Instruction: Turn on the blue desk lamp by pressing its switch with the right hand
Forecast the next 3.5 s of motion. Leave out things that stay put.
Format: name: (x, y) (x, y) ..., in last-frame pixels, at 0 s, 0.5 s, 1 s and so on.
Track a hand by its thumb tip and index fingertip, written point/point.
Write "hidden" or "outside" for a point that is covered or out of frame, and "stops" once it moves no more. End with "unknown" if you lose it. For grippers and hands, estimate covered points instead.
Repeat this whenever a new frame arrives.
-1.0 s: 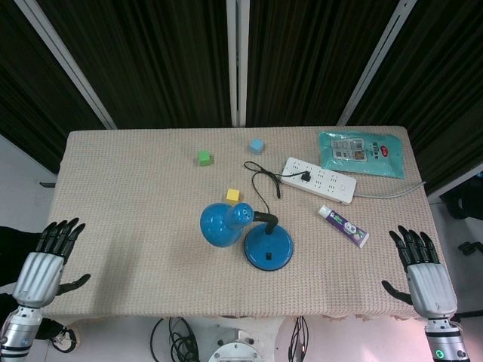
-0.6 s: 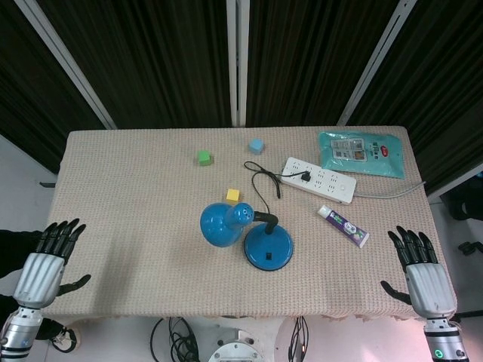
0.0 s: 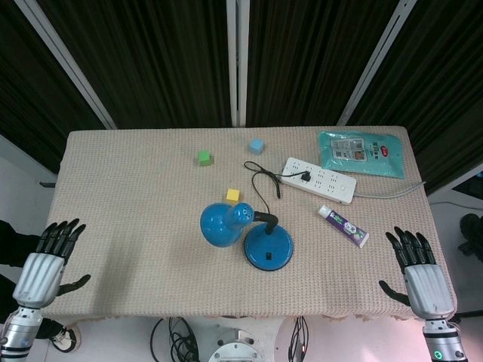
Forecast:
right robot hand: (380, 282)/(386, 233) (358, 289)/(354, 241) (317, 292)/(300, 250) (294, 284)/(275, 253) (288, 283)/(268, 255) (288, 286)/(268, 257) (285, 287)/(268, 257) (283, 287)/(267, 256)

